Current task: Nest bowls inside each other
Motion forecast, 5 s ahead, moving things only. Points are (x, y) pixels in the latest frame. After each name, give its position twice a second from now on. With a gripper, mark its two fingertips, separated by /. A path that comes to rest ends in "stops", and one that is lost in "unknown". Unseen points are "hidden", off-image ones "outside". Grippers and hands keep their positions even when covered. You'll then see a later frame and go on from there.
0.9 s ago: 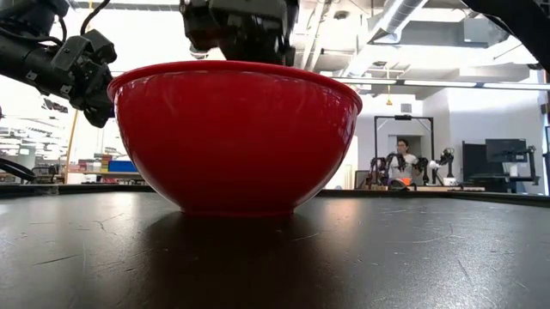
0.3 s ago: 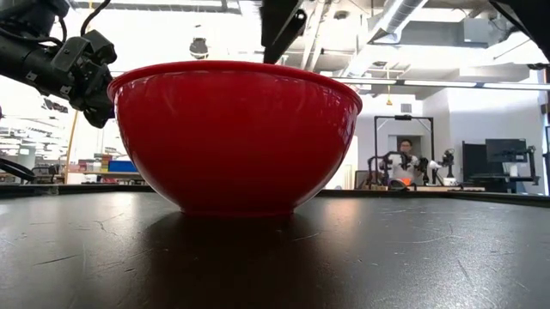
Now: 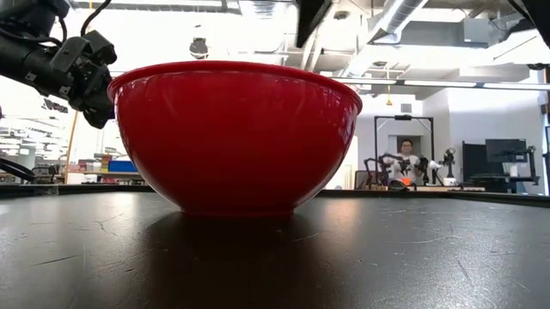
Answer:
left gripper: (158, 114)/(155, 110) (157, 116)/(154, 112) (153, 122)/(150, 119) (135, 144)/(133, 141) (125, 155)/(124, 153) stops
right gripper: (299, 47)/(298, 45) (349, 68)/(350, 61) (393, 94)/(394, 89) (409, 116)/(410, 114) (412, 132)/(413, 129) (414, 137)/(414, 135) stops

